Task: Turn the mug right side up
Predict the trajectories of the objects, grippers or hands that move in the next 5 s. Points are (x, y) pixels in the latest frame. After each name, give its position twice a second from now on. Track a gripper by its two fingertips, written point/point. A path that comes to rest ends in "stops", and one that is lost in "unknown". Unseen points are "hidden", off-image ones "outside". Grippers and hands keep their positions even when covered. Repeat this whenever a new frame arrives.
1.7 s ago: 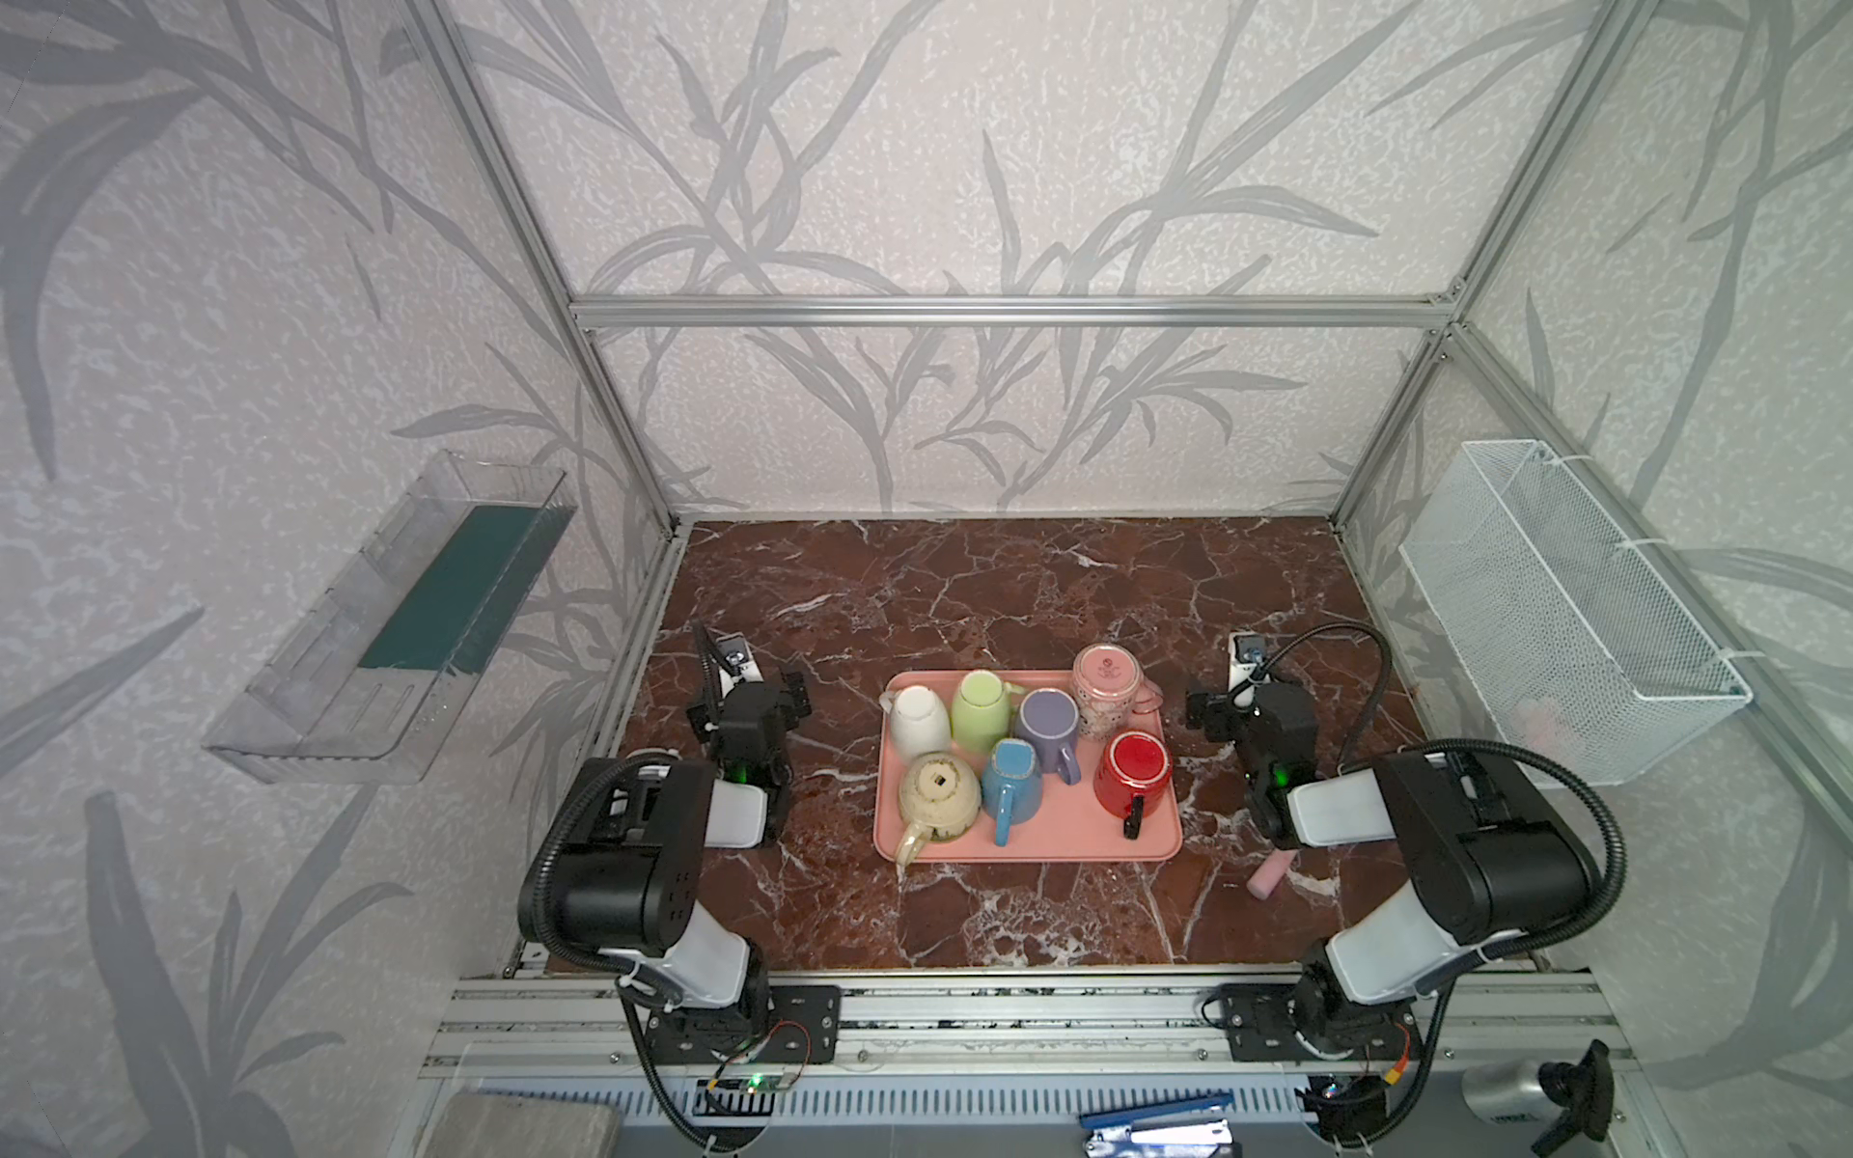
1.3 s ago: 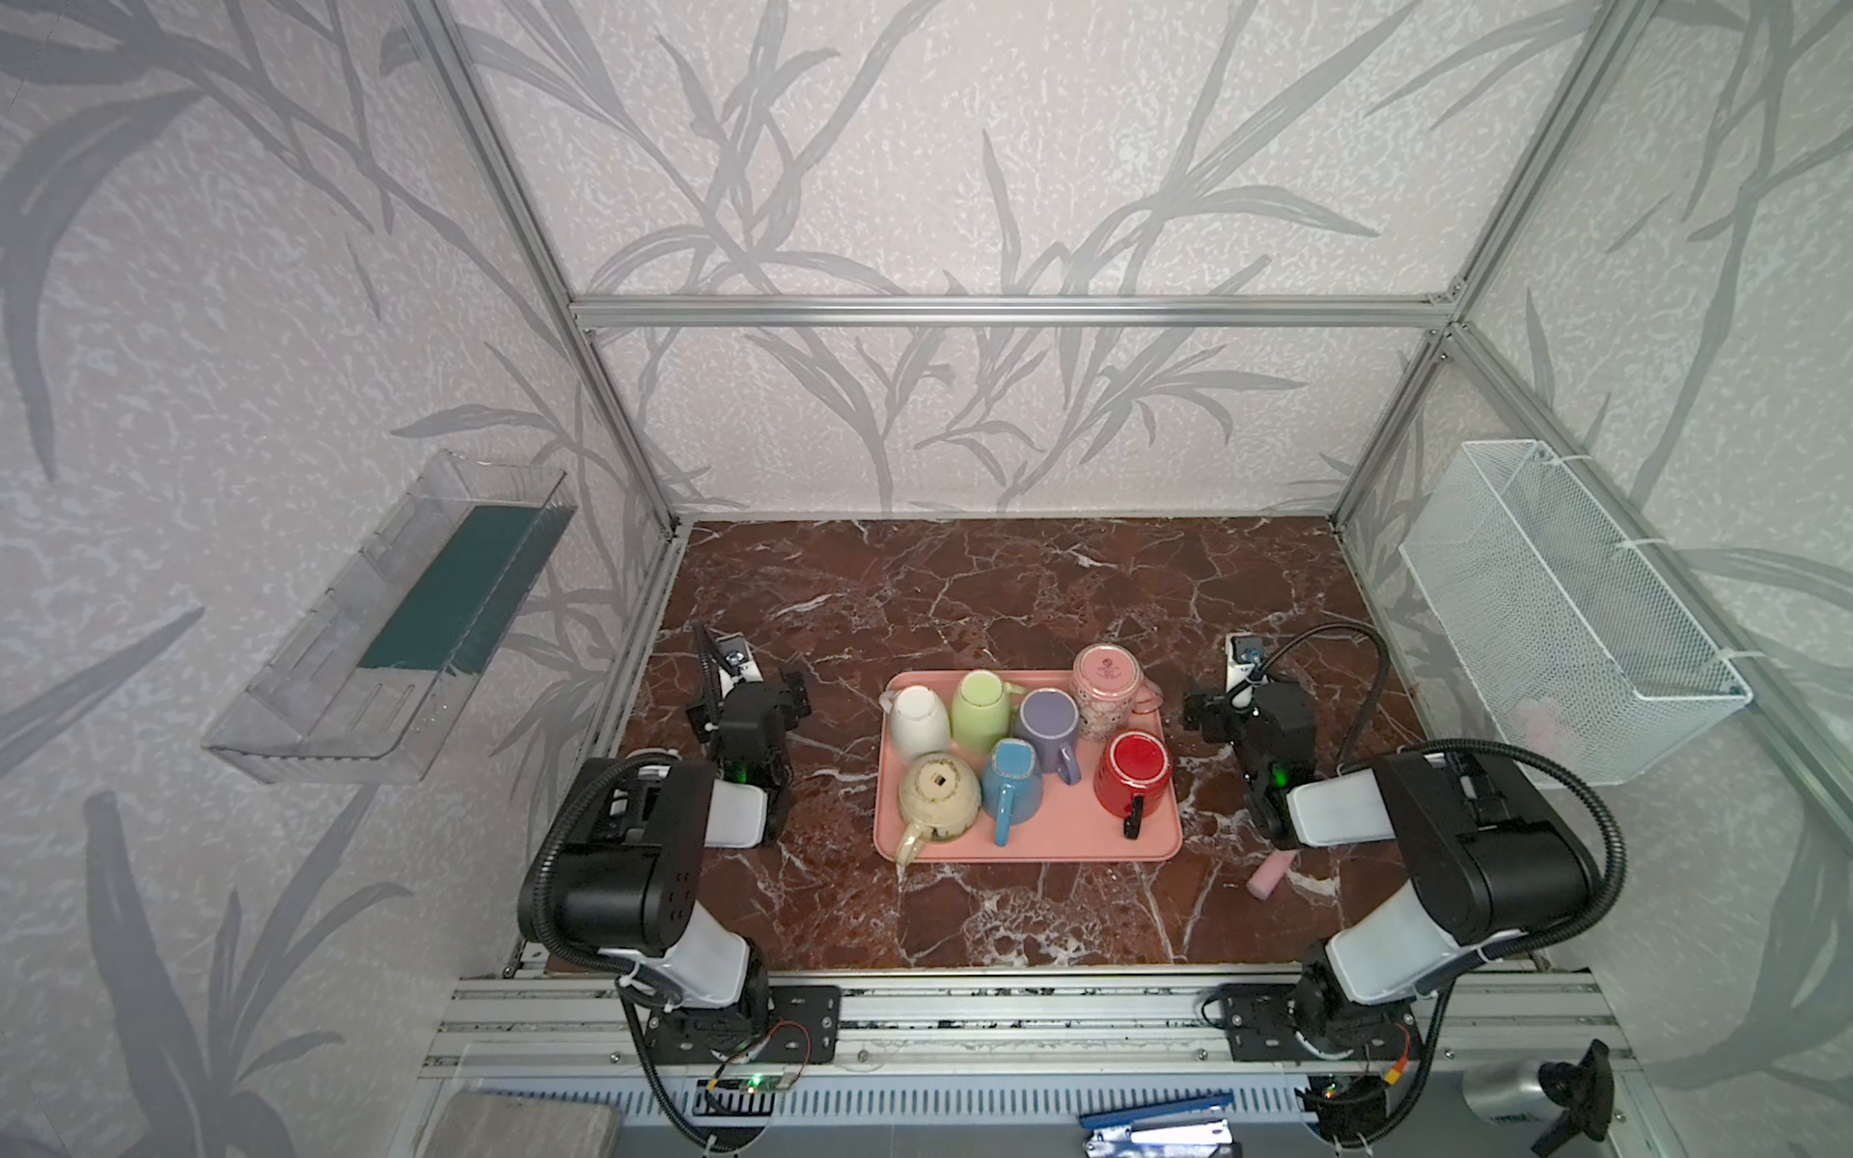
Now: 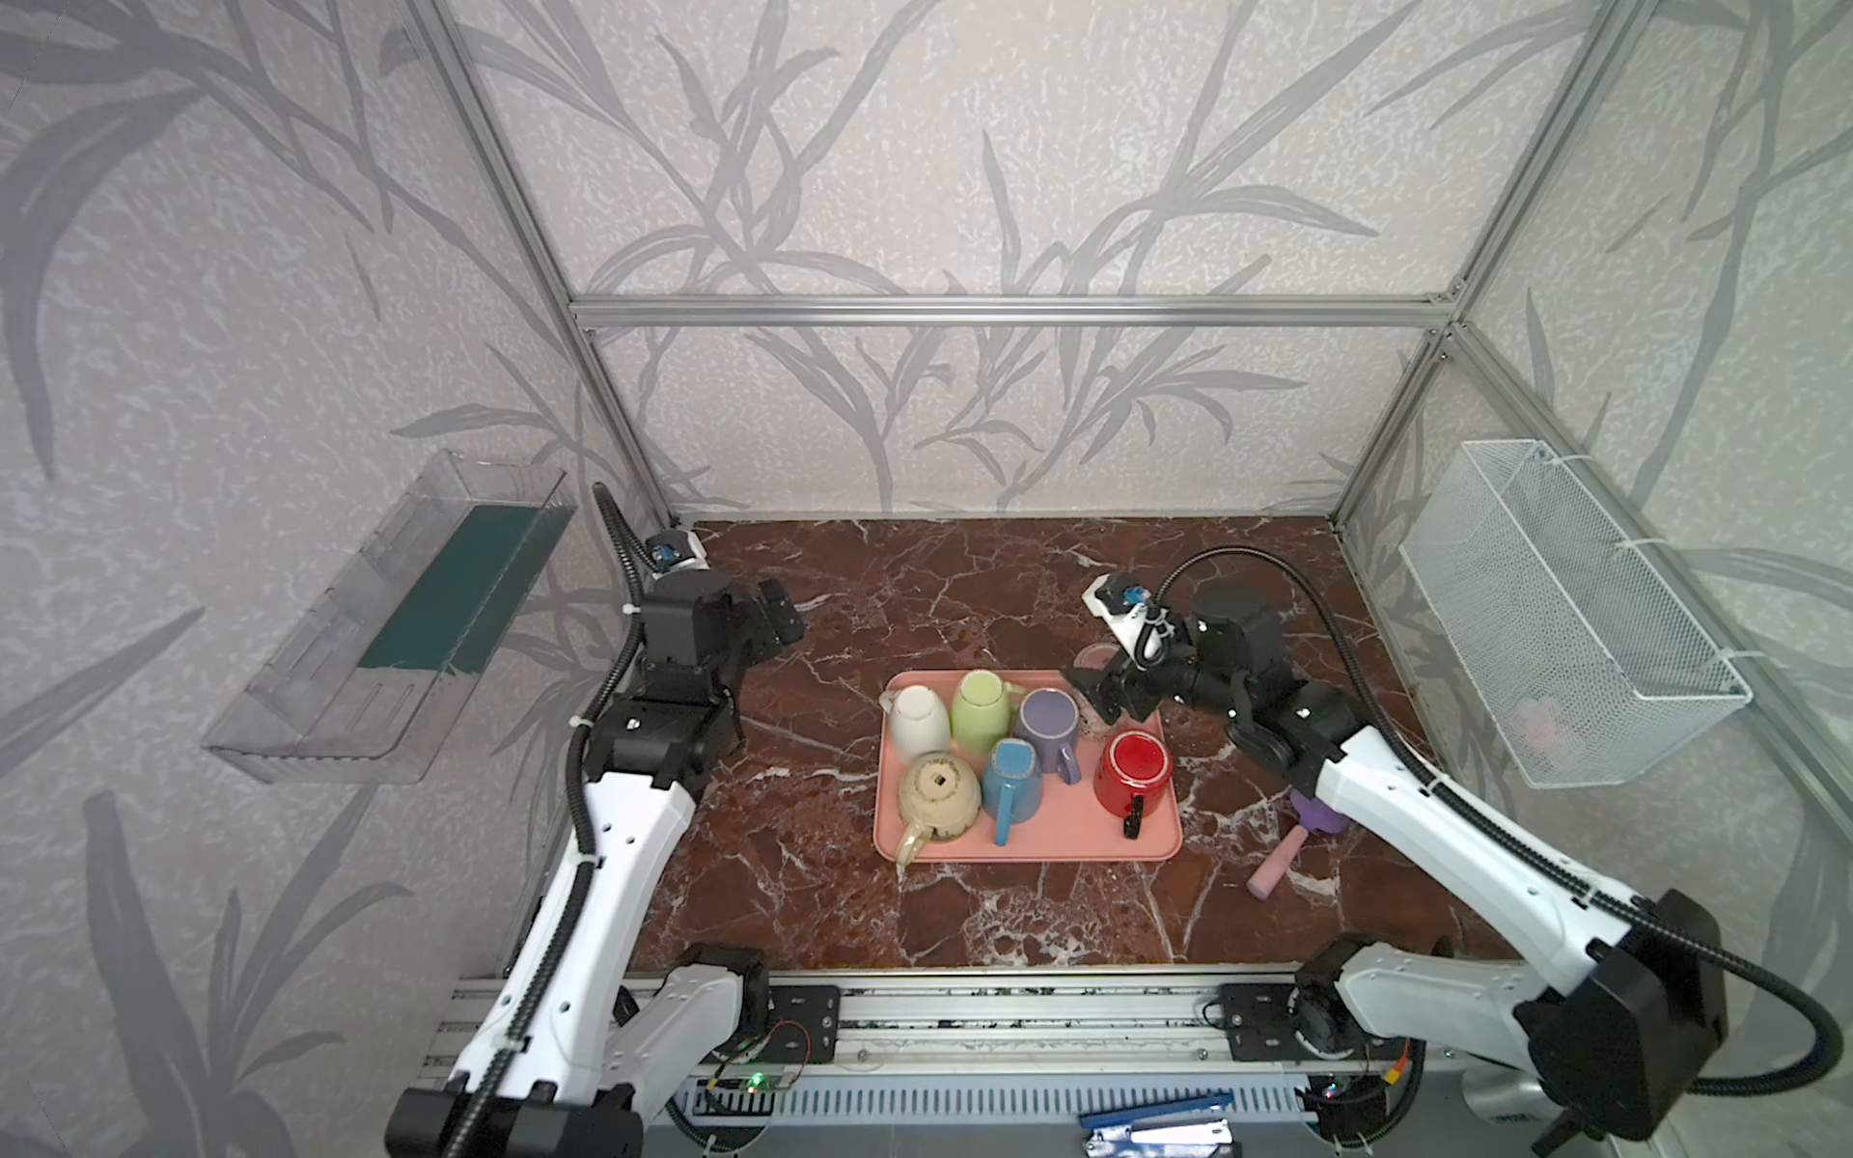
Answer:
robot's left gripper: (697, 618)/(778, 586) (736, 680)/(812, 654) (758, 718)/(834, 702) (766, 721)/(842, 708) stops
robot's right gripper: (1061, 672)/(1108, 617) (1016, 700)/(1032, 661) (1015, 713)/(1022, 687) (1001, 713)/(1008, 685) (994, 716)/(998, 690) (998, 725)/(1002, 700) (1000, 719)/(1002, 704) (999, 719)/(1001, 710) (1000, 720)/(1002, 711) (1006, 713)/(1008, 704) (1013, 698)/(1017, 690)

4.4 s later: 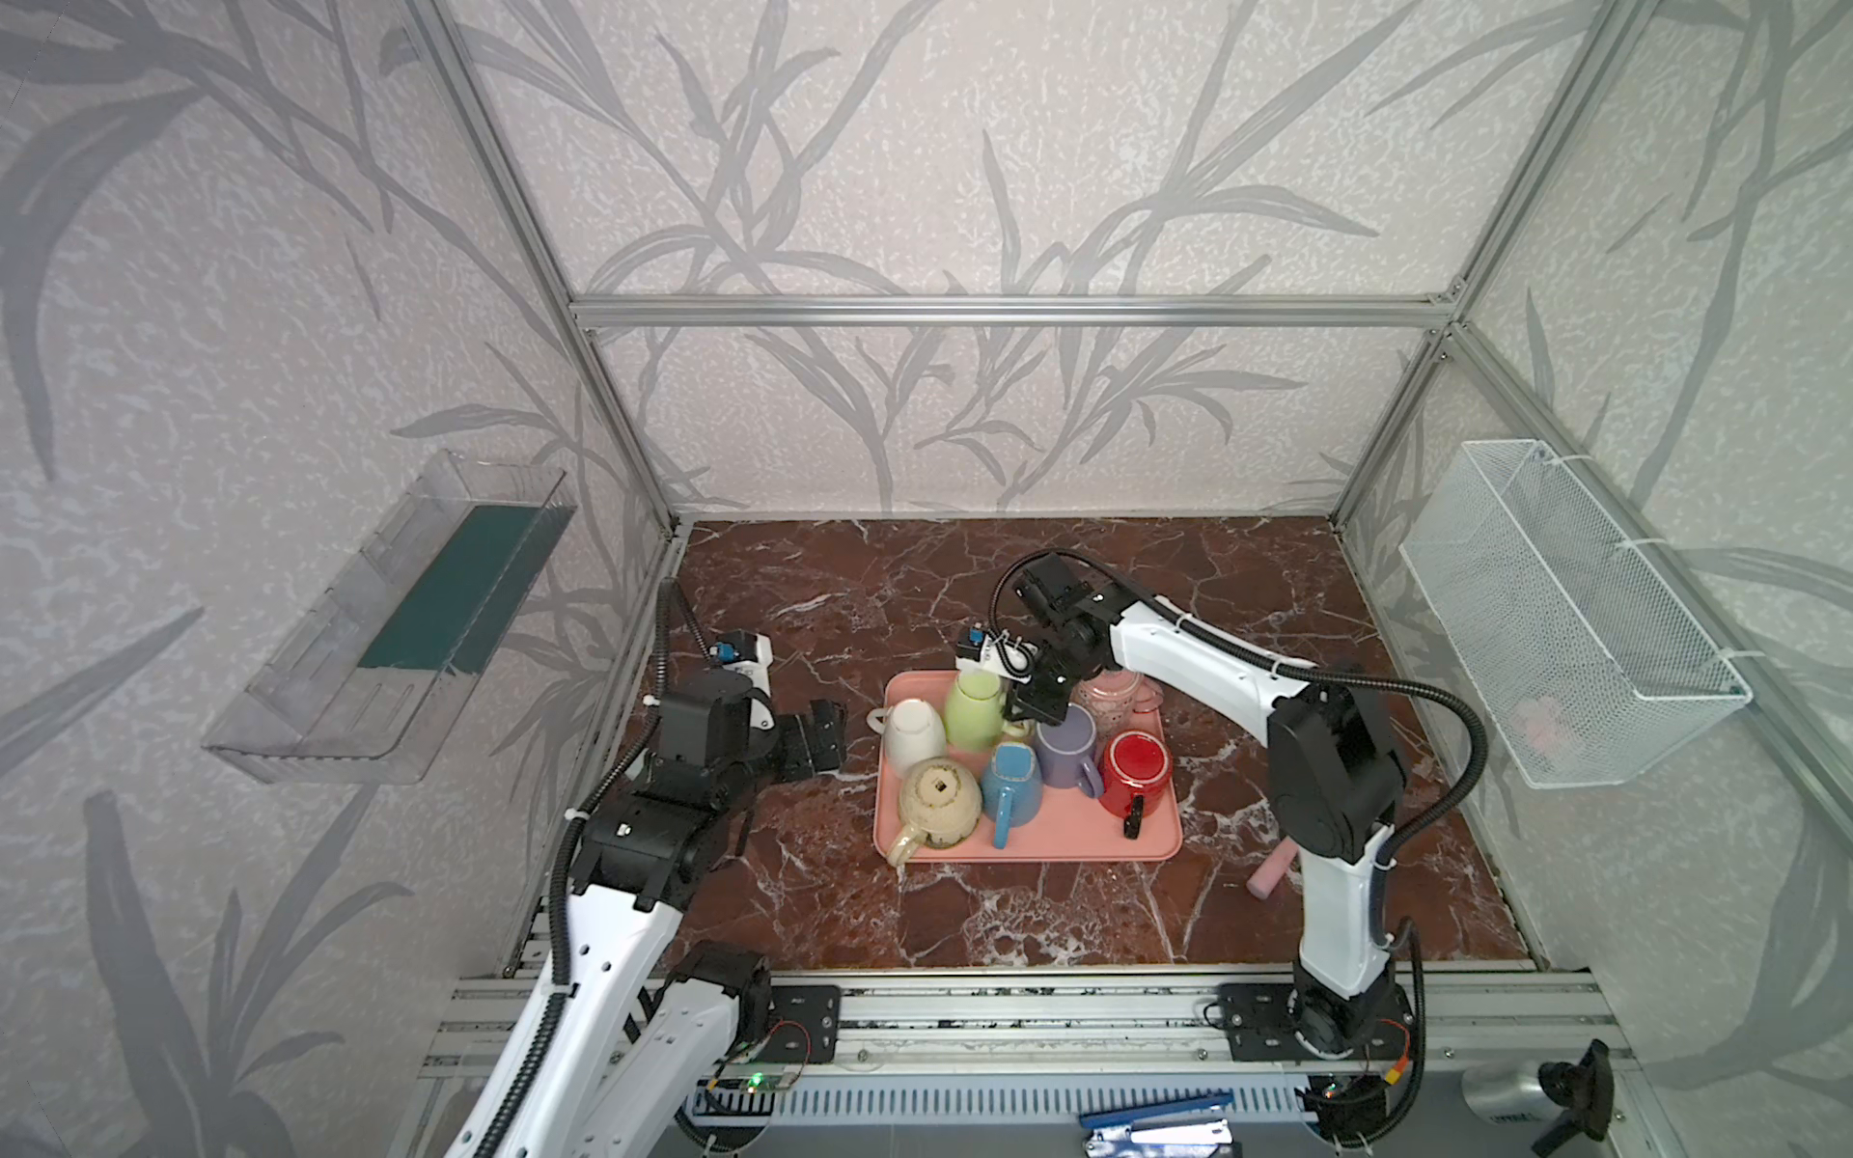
light green mug: (976, 706) (983, 686) (990, 661) (1001, 623) (1023, 567) (1022, 532) (1008, 510) (1000, 506) (996, 512) stops
robot's left gripper: (769, 721)/(845, 710) (770, 723)/(846, 711) (784, 719)/(858, 708) (832, 690)/(891, 676) (885, 637)/(913, 624) (940, 595)/(956, 590) (970, 571)/(980, 571) (983, 555)/(990, 557) (992, 554)/(996, 556) stops
robot's right gripper: (1007, 717)/(1009, 708) (1010, 701)/(1013, 692) (1021, 681)/(1026, 673) (1030, 654)/(1035, 647) (1047, 604)/(1050, 599) (1038, 571)/(1041, 567) (1024, 541)/(1025, 539) (1021, 542)/(1021, 540) (1015, 554)/(1015, 551) stops

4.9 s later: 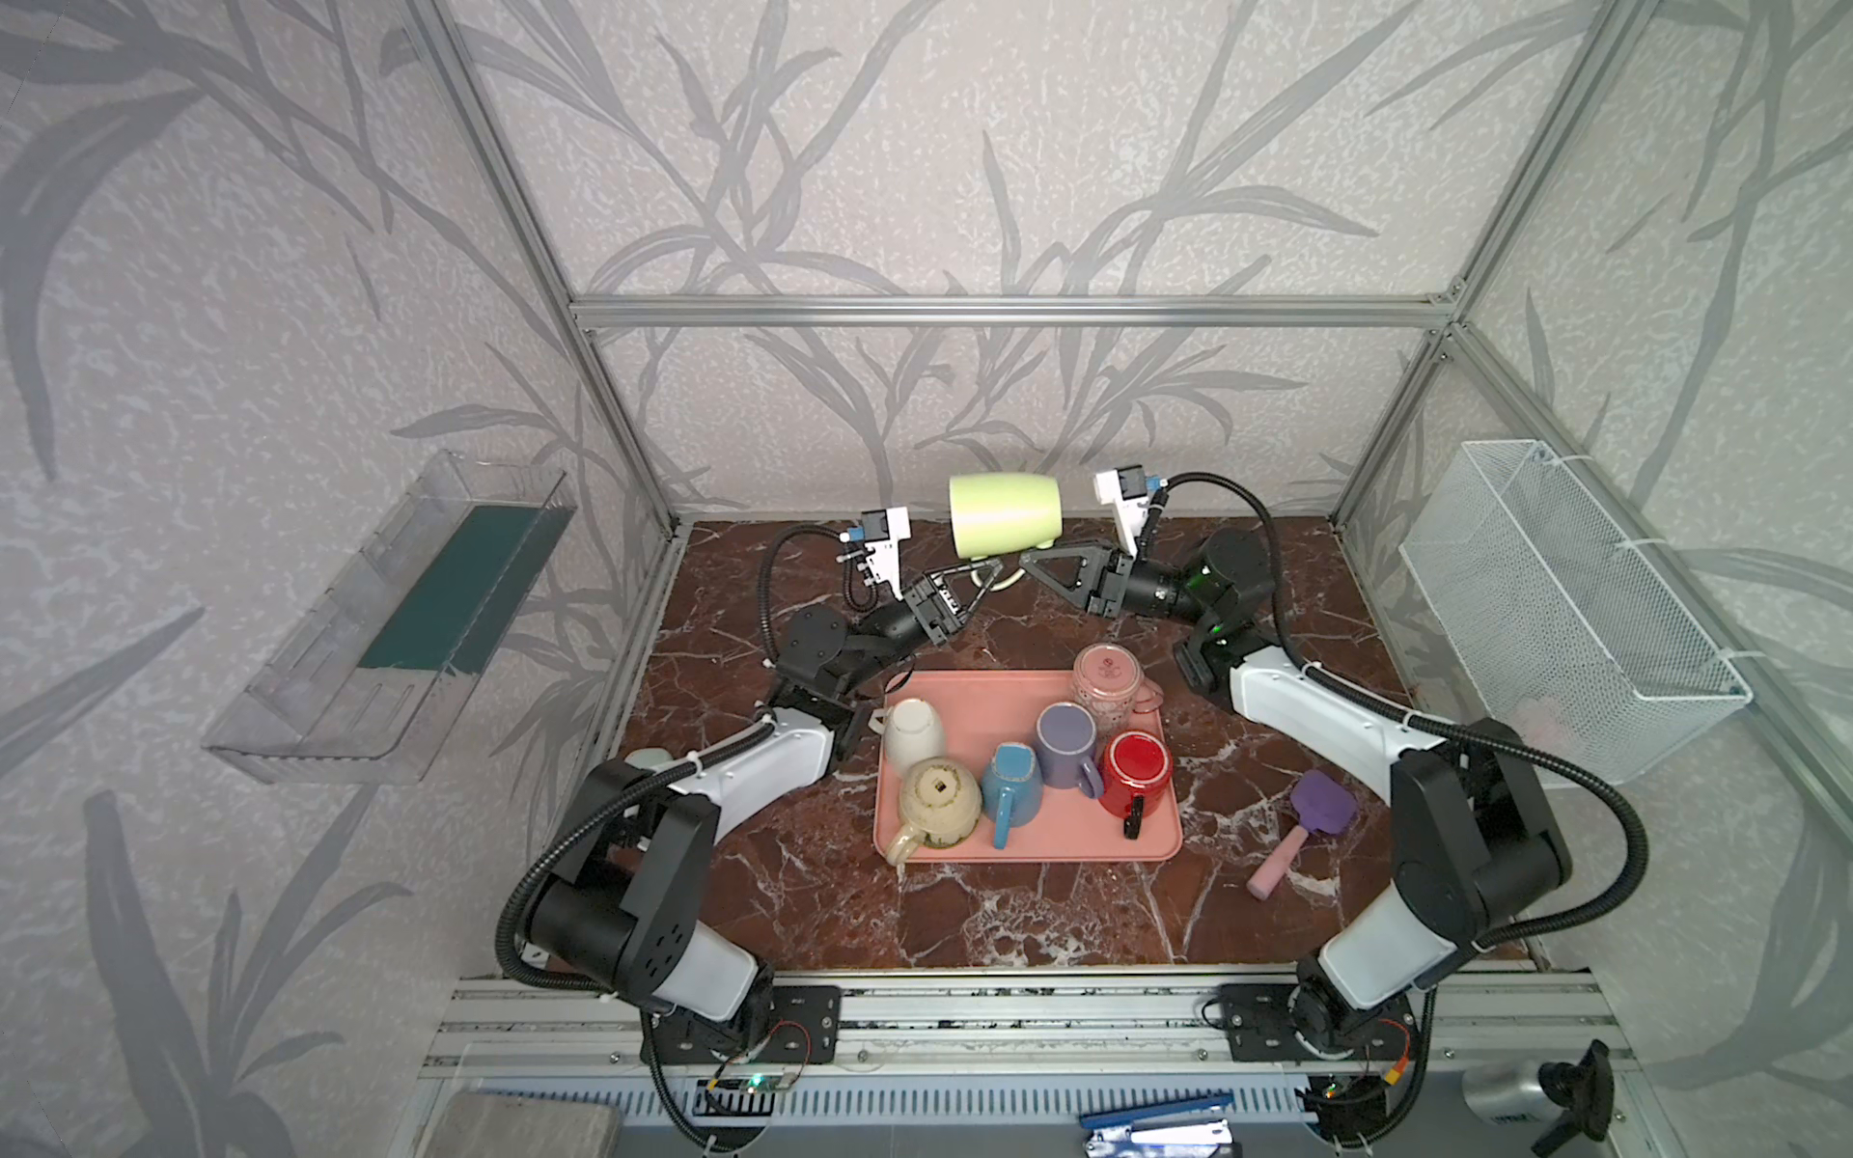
light green mug: (1005, 518) (980, 542) (926, 543) (868, 542) (827, 551) hidden hidden hidden hidden hidden hidden
robot's left gripper: (999, 562)/(1001, 562) (977, 586)/(979, 585) (936, 597)/(939, 596) (868, 573)/(874, 572) (823, 603)/(829, 603) (790, 608)/(795, 607) (777, 608)/(783, 607) (776, 614)/(781, 613) (782, 611)/(787, 610) (782, 609)/(799, 604) (760, 601)/(807, 588)
robot's right gripper: (1019, 560)/(1018, 557) (1026, 580)/(1027, 575) (1048, 591)/(1064, 588) (1051, 640)/(1088, 628) (1039, 679)/(1081, 659) (1037, 691)/(1079, 670) stops

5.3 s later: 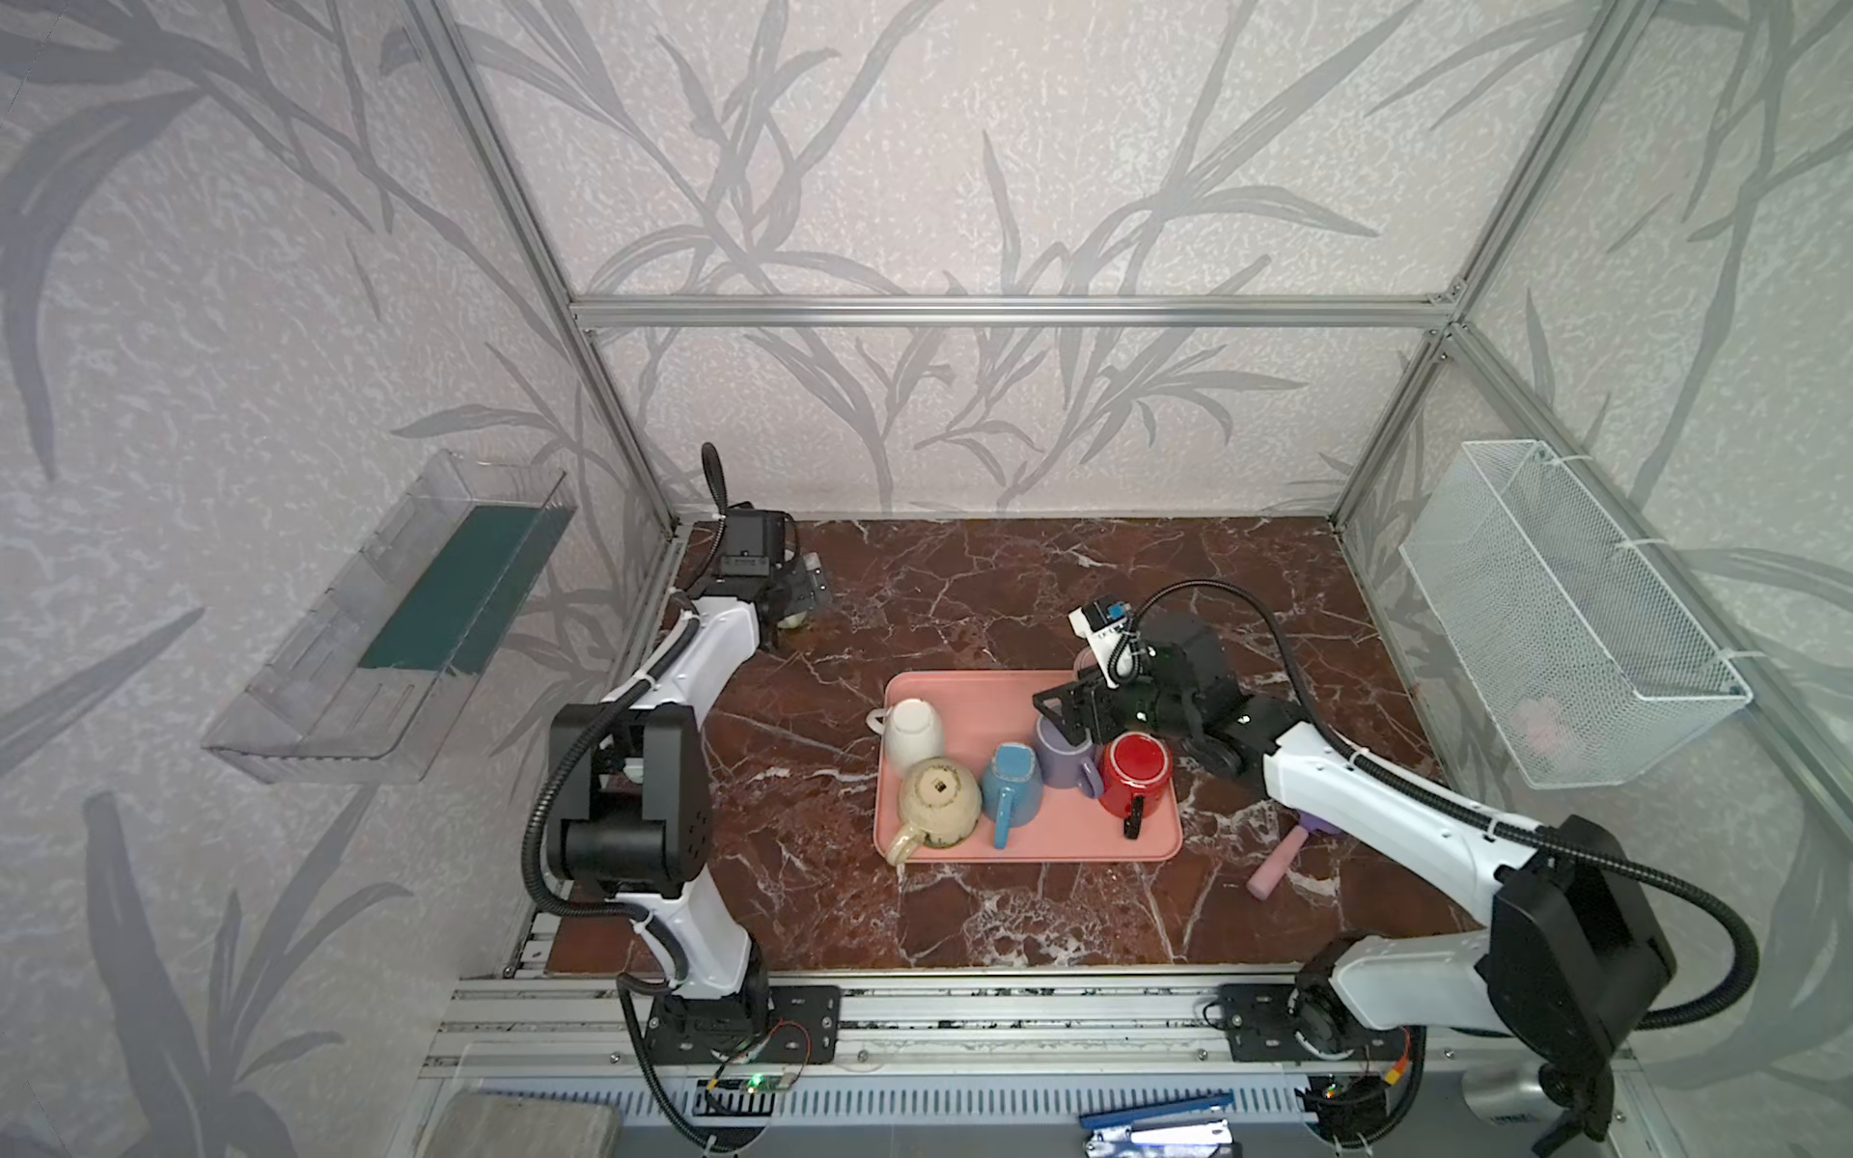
robot's left gripper: (744, 598)/(810, 578) (739, 586)/(813, 563) (741, 598)/(821, 576) (728, 649)/(808, 629) (754, 656)/(829, 640) (769, 658)/(842, 644) stops
robot's right gripper: (1033, 702)/(1076, 678) (1033, 715)/(1077, 685) (1007, 744)/(1052, 705) (967, 775)/(1010, 733) (977, 765)/(1019, 732) (1011, 796)/(1055, 768) (998, 808)/(1040, 783) (986, 797)/(1027, 771) (992, 785)/(1018, 767) stops

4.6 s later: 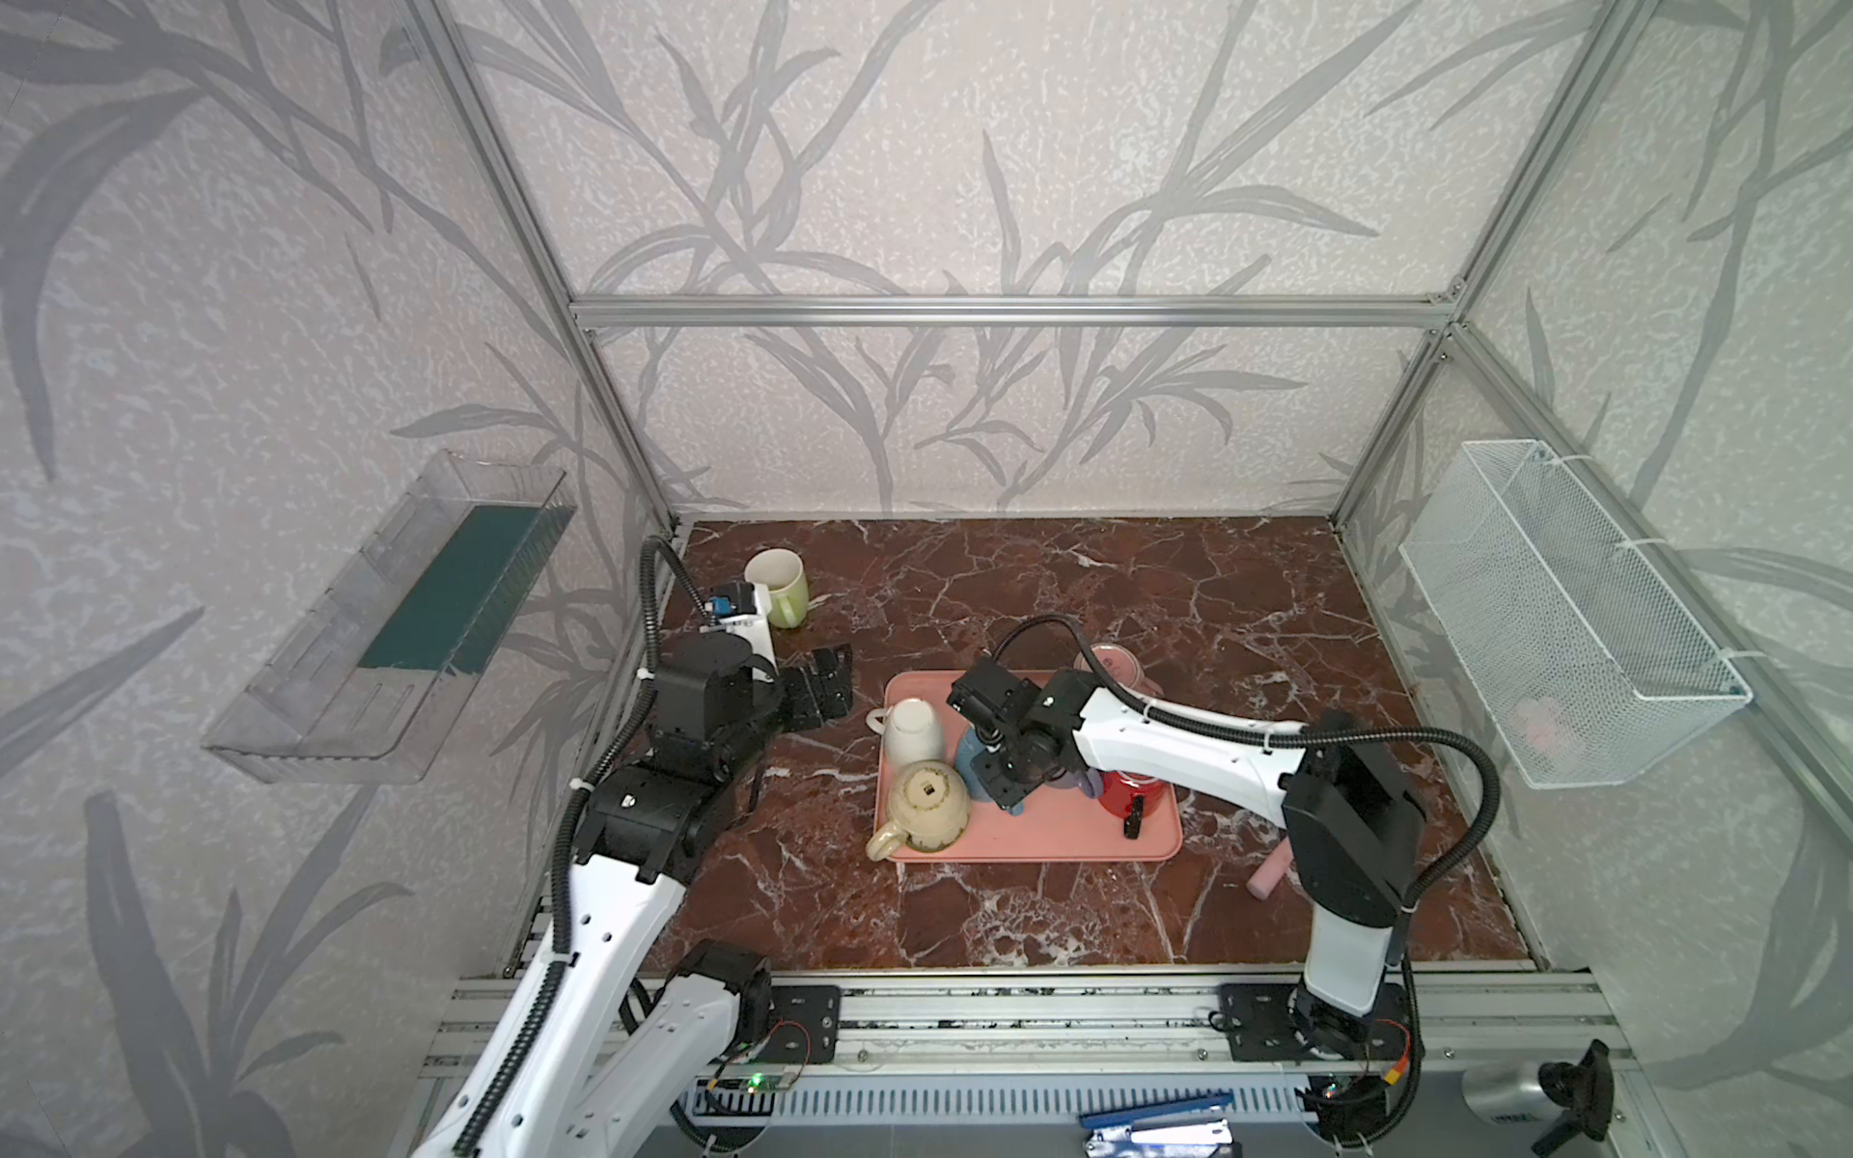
blue flower mug: (987, 764) (989, 757) (990, 750) (999, 722) (1025, 679) (1063, 643) (1075, 609) (1065, 586) (1050, 577) (1033, 579) (1031, 579)
robot's left gripper: (776, 660)/(850, 649) (777, 660)/(850, 649) (778, 661)/(851, 650) (791, 663)/(862, 653) (820, 661)/(885, 650) (884, 669)/(933, 658) (949, 668)/(976, 660) (997, 649)/(1015, 643) (1021, 637)/(1035, 633) (1030, 623)/(1037, 621) (1029, 621)/(1031, 620)
robot's right gripper: (996, 783)/(1018, 766) (1000, 776)/(1013, 767) (1002, 772)/(1012, 765) (1012, 748)/(1023, 743) (1042, 709)/(1052, 706) (1081, 673)/(1089, 674) (1083, 647)/(1089, 649) (1066, 625)/(1070, 628) (1049, 613)/(1052, 615) (1034, 616)/(1036, 618) (1034, 615)/(1036, 617)

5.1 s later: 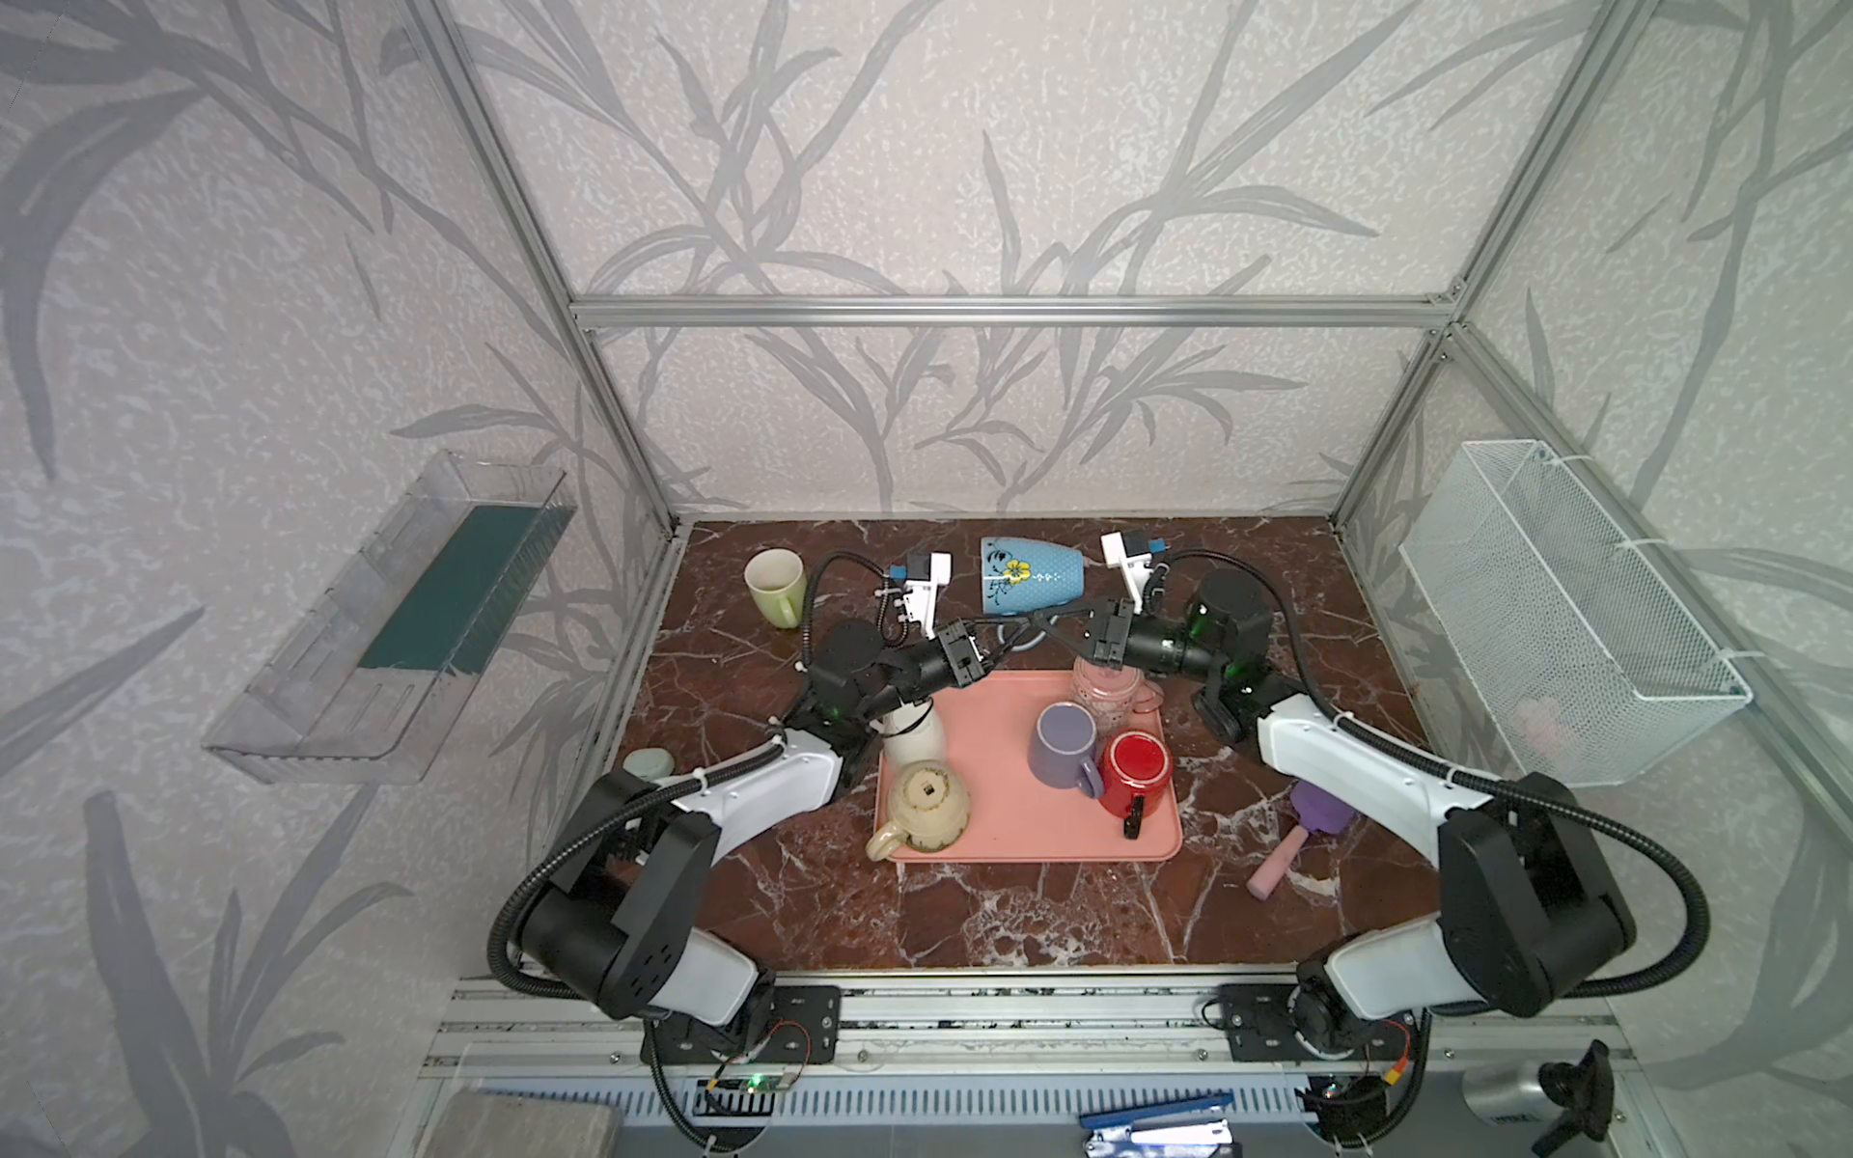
blue flower mug: (1031, 579) (1002, 605) (964, 631) (927, 625) (890, 618) hidden hidden hidden hidden hidden hidden
robot's left gripper: (1026, 623)/(1028, 623) (1001, 647)/(1003, 646) (964, 673)/(968, 672) (926, 673)/(932, 671) (888, 663)/(894, 662) (860, 622)/(866, 622) (851, 607)/(857, 607) (840, 603)/(846, 603) stops
robot's right gripper: (1032, 617)/(1033, 619) (1025, 631)/(1031, 635) (1028, 650)/(1038, 652) (1037, 676)/(1058, 673) (1039, 692)/(1067, 684) stops

